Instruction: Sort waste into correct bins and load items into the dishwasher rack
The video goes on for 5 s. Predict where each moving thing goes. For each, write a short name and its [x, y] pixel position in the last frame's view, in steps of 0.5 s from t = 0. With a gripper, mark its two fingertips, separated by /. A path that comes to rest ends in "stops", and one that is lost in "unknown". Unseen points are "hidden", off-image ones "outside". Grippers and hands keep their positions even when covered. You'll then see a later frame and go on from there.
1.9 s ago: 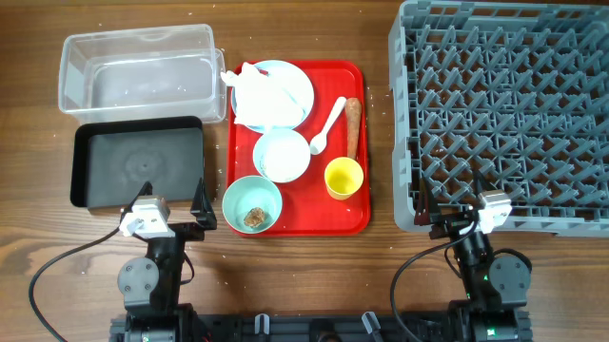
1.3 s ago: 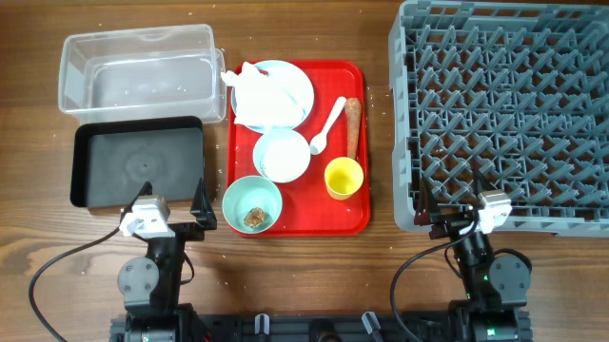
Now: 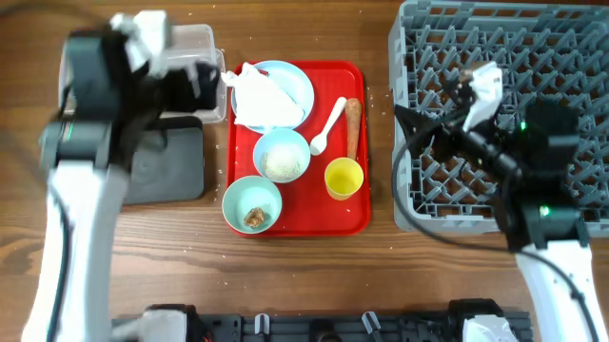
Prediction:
crumpled white napkin: [262, 97] [264, 101] [262, 105] [218, 99] [174, 93] [139, 87] [142, 86] stops
red wrapper: [259, 76] hidden hidden hidden hidden [118, 93] [111, 90] [106, 87] hidden [107, 91] [107, 91]
robot's left gripper: [166, 69]/[219, 71] [259, 86]/[300, 87] [258, 97]/[268, 95] outside [120, 62]/[158, 40] [144, 44]/[157, 36] [141, 61]/[160, 32] [115, 59]/[147, 51] [189, 67]/[225, 63] [277, 120]/[312, 123] [268, 145]/[300, 150]
robot's right gripper: [396, 107]/[441, 83] [383, 129]/[420, 117] [383, 129]/[420, 118] [383, 129]/[420, 118] [383, 129]/[420, 118] [383, 128]/[421, 117] [383, 130]/[420, 119] [383, 129]/[420, 118] [383, 129]/[420, 119] [384, 132]/[422, 124] [391, 127]/[429, 127]

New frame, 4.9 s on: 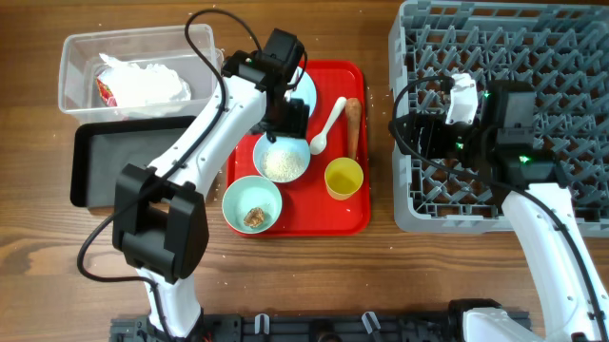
light blue bowl: [282, 156] [282, 156] [244, 147] [207, 140] [174, 139] [141, 138] [162, 122] [252, 107] [277, 153] hidden hidden
white rice: [281, 163] [281, 163] [243, 154] [206, 149] [177, 160] [147, 171] [129, 178] stops
mint green bowl: [252, 204] [252, 204] [252, 204] [252, 204] [252, 204] [252, 204] [252, 204] [252, 204] [252, 204] [254, 202] [241, 184]
brown food scrap: [254, 218] [254, 218] [254, 218] [254, 218] [254, 218] [254, 218] [254, 218] [254, 218] [254, 218] [257, 216] [246, 199]
robot's left gripper: [268, 130]/[301, 133] [297, 158]/[321, 166] [309, 158]/[310, 159] [208, 128]/[208, 128] [137, 143]/[137, 143] [105, 127]/[105, 127] [110, 127]/[110, 127] [291, 112]/[291, 112] [276, 152]/[311, 162] [271, 202]/[295, 206] [280, 206]/[280, 206]
robot's right gripper: [391, 125]/[429, 124] [390, 131]/[429, 132] [391, 131]/[430, 133] [391, 131]/[431, 133] [391, 134]/[431, 135] [392, 135]/[431, 138] [391, 136]/[431, 140] [391, 136]/[431, 140] [392, 137]/[431, 140] stops

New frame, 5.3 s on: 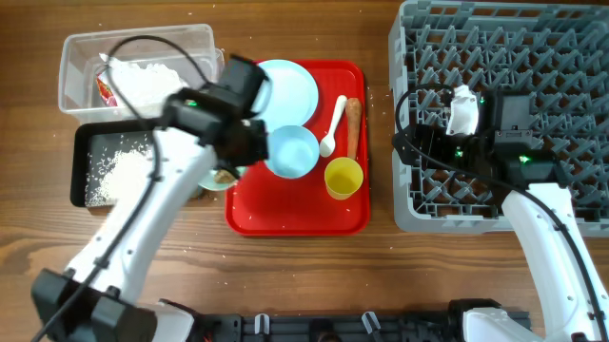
mint green bowl: [218, 162] [152, 134] [187, 152] [221, 170] [242, 184] [253, 196] stops
brown food scrap: [224, 176] hidden hidden [142, 174] stops
carrot: [353, 127] [353, 127] [353, 127] [353, 127] [353, 127] [353, 127] [353, 127] [353, 127] [351, 124] [344, 108] [135, 105]
robot's left gripper: [249, 154]/[249, 154] [147, 121]/[147, 121] [131, 121]/[131, 121] [257, 147]/[257, 147] [285, 200]/[285, 200] [270, 197]/[293, 203] [305, 130]/[339, 142] [336, 109]/[363, 121] [343, 126]/[358, 133] [348, 105]/[350, 106] [136, 95]/[139, 93]

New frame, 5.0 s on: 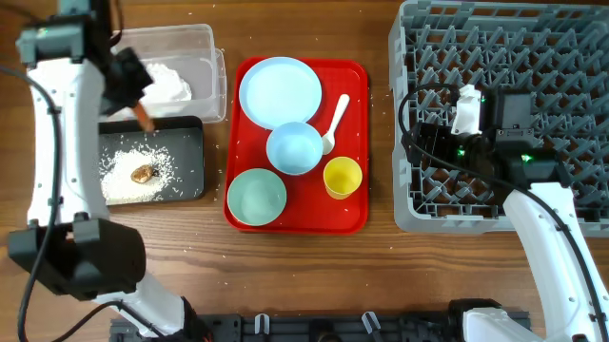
light blue plate: [280, 93] [280, 93] [280, 93] [280, 93] [280, 93] [278, 86] [275, 76] stops
light blue bowl: [294, 148] [294, 148] [294, 148] [294, 148] [294, 148] [295, 138] [324, 104] [393, 59] [447, 27] [441, 44] hidden
carrot: [135, 105] [140, 160] [146, 163] stops
robot's left gripper: [136, 95]/[139, 93] [146, 163]/[147, 159] [127, 109]/[150, 85] [248, 120]/[279, 115] [200, 112]/[239, 99] stops
robot's right gripper: [404, 139]/[445, 144] [405, 140]/[447, 146] [406, 136]/[448, 143] [382, 120]/[418, 125] [312, 102]/[343, 98] [314, 132]/[319, 130] [415, 28]/[415, 28] outside [456, 9]/[456, 9] [416, 31]/[446, 5] [304, 28]/[339, 22]

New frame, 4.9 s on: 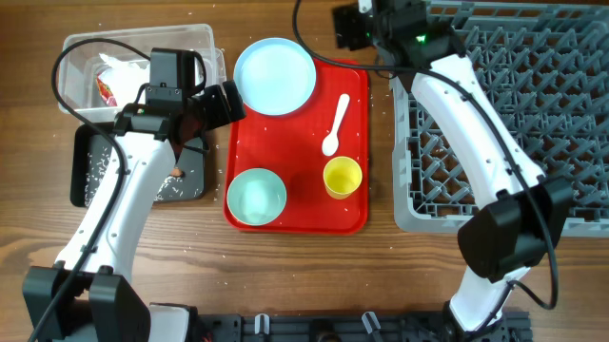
light blue plate: [275, 76] [275, 76] [272, 103] [371, 26] hidden [512, 72] stops
mint green bowl: [257, 197] [257, 197] [257, 197] [257, 197] [257, 197] [257, 197] [257, 197] [257, 192] [258, 181] [327, 117] [457, 75]
robot's left gripper: [196, 114]/[240, 100] [196, 114]/[240, 100] [196, 114]/[240, 100] [196, 114]/[240, 99] [196, 114]/[240, 99] [196, 114]/[240, 100] [196, 114]/[240, 99] [131, 118]/[165, 84] [90, 131]/[116, 88] stops
robot's right gripper: [335, 17]/[377, 5] [303, 99]/[314, 102] [311, 112]/[311, 112] [428, 32]/[429, 32] [577, 30]/[577, 30] [499, 55]/[552, 47] [266, 142]/[300, 138] [255, 164]/[286, 161] [279, 181]/[282, 181] [315, 126]/[315, 126] [524, 89]/[525, 89]

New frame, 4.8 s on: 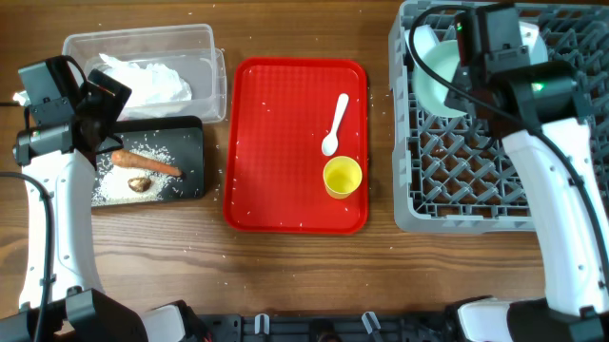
mint green bowl: [450, 79] [468, 69] [474, 74] [461, 93] [442, 110] [426, 129] [426, 129] [426, 129] [426, 129] [426, 129] [426, 135]
yellow cup: [343, 178] [343, 178] [343, 178] [343, 178] [343, 178] [343, 178] [343, 178] [336, 173] [330, 168] [296, 161] [293, 162]
robot's right gripper: [486, 89]/[486, 89] [494, 54]/[494, 54] [478, 61]/[479, 60] [469, 84]/[469, 84] [411, 114]/[437, 85] [320, 143]/[360, 118] [336, 168]/[360, 160] [350, 169]/[351, 169] [344, 166]/[345, 166] [308, 159]/[314, 157] [294, 141]/[317, 134]

